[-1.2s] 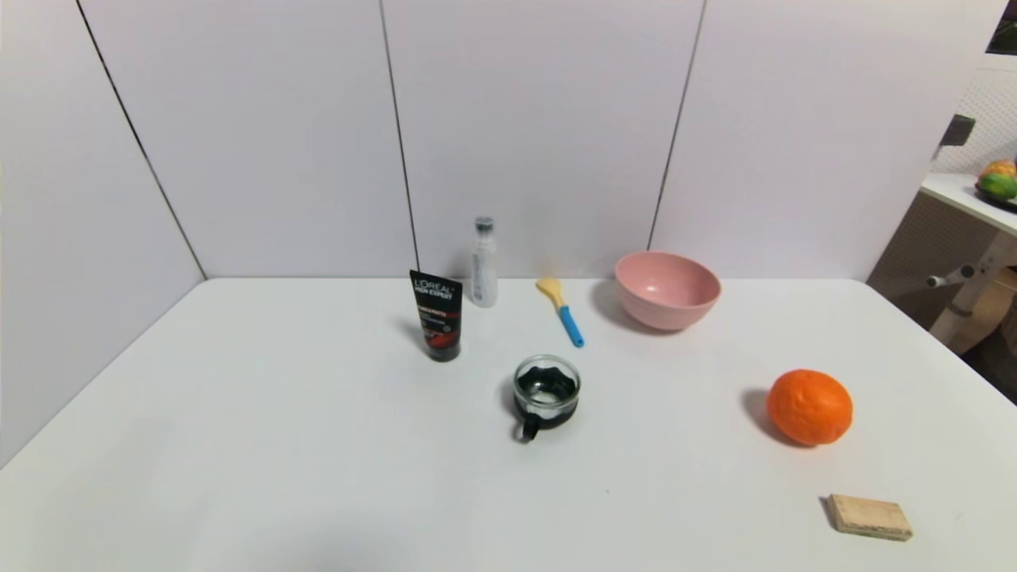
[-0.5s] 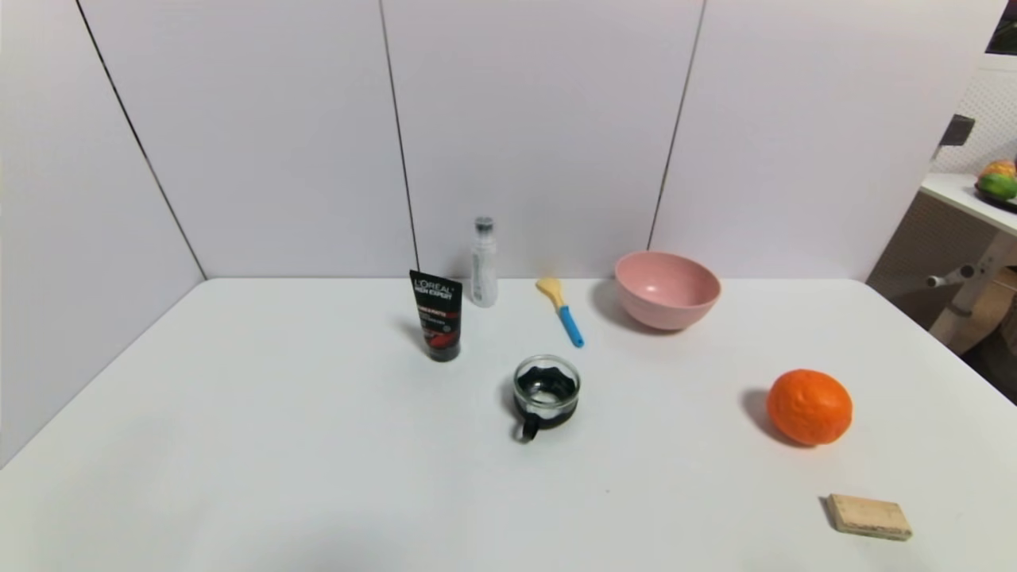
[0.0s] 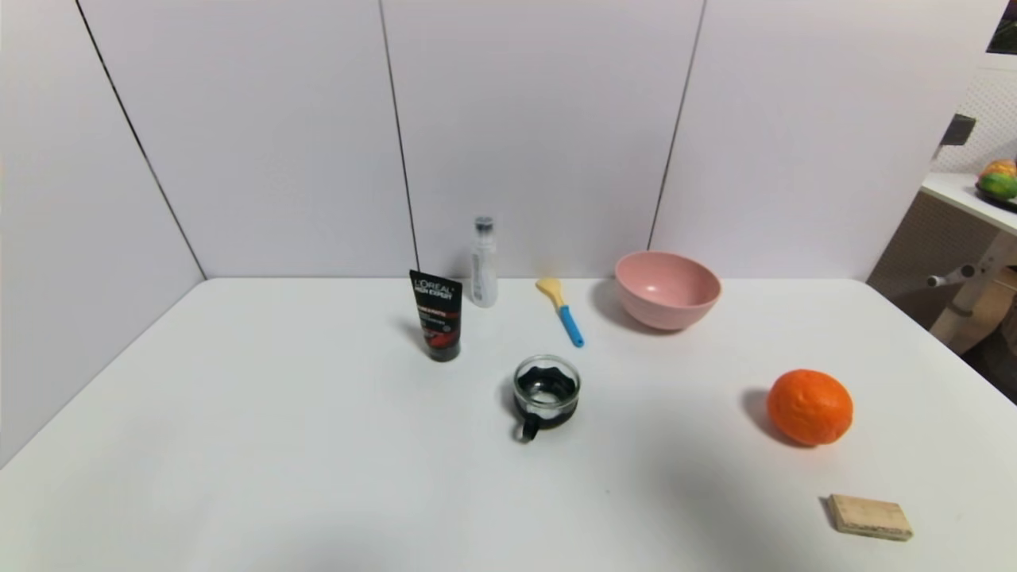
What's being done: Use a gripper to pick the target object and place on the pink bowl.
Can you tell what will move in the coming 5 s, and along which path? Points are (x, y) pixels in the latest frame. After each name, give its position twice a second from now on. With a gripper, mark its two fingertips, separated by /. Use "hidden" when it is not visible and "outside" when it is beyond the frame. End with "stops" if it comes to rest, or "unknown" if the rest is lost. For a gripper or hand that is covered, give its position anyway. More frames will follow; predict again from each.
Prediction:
black L'Oreal tube: (439, 313) (439, 313) (439, 313) (439, 313) (439, 313) (439, 313) (439, 313) (439, 313) (441, 294) (510, 253) (653, 191)
black robot gripper: outside outside (407, 213)/(464, 180) (399, 275)/(449, 237) (400, 315)/(444, 275) (407, 334)/(447, 294) (404, 329)/(444, 293) (413, 326)/(432, 309) (419, 303)/(432, 292) (486, 259)/(497, 250) (622, 198)/(631, 189)

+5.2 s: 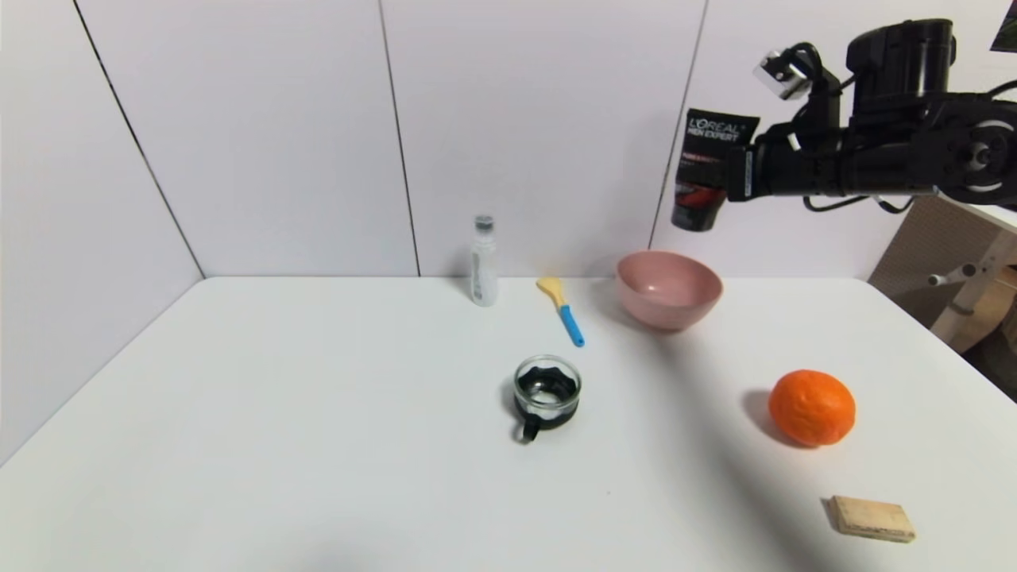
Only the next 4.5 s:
black L'Oreal tube: (710, 167) (704, 210) (696, 235) (687, 251) (678, 267) stops
black robot gripper: (677, 173)/(685, 165) (676, 216)/(684, 208) (688, 207)/(695, 199) (706, 171)/(713, 164) (724, 135)/(731, 129) (863, 242)/(911, 213) (974, 505)/(1006, 489) outside outside outside

